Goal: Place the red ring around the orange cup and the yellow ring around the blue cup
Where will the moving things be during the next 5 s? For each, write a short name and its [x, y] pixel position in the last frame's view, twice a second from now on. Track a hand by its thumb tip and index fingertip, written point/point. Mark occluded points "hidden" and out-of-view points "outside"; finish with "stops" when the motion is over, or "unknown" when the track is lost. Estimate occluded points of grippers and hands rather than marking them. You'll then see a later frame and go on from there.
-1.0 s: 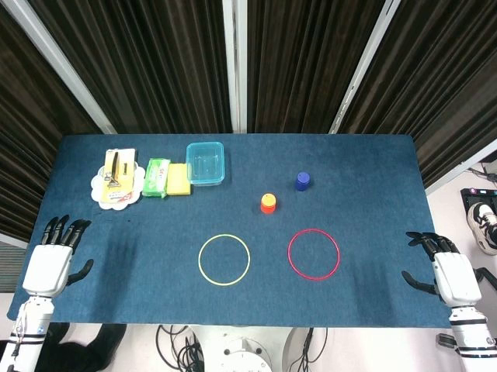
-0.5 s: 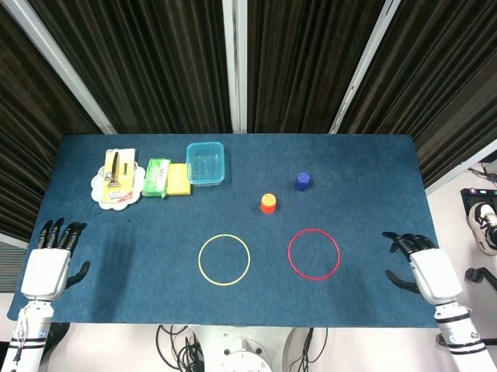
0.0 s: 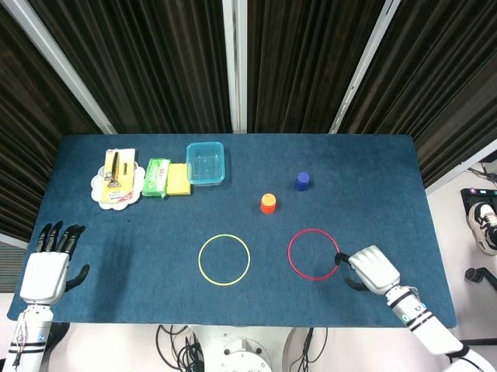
red ring: [314, 254] [314, 254] [326, 246] [326, 230] [299, 206] [264, 209] [257, 214] stops
yellow ring: [224, 260] [224, 260] [224, 260] [224, 260] [224, 260] [224, 260] [224, 260] [224, 260] [224, 260] [225, 258] [235, 240]
left robot hand: [88, 265]/[85, 226] [86, 266]/[83, 227] [86, 267]/[82, 228] [85, 267]/[81, 228] [83, 269]/[79, 230] stops
right robot hand: [346, 279]/[337, 263] [332, 277]/[328, 270] [332, 269]/[329, 264] [323, 252]/[322, 248] [303, 231]/[300, 227] [289, 225]/[284, 220] [280, 237]/[269, 223] [260, 265]/[247, 254] [250, 269]/[238, 262] [248, 269]/[241, 264] [255, 257]/[251, 253]

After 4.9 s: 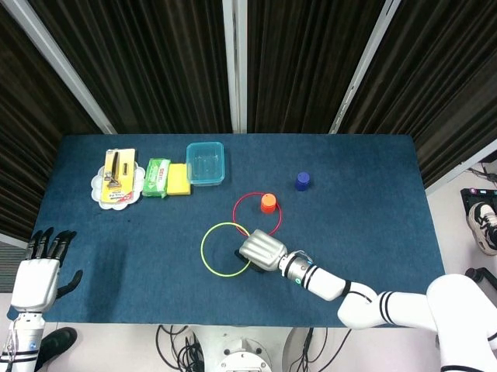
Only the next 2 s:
yellow ring: [227, 250] [266, 203] [302, 180] [302, 178] [299, 184]
right robot hand: [248, 265]/[243, 261] [283, 226]/[280, 221] [315, 206]/[312, 201] [317, 198]/[313, 193] [320, 201]/[313, 190]

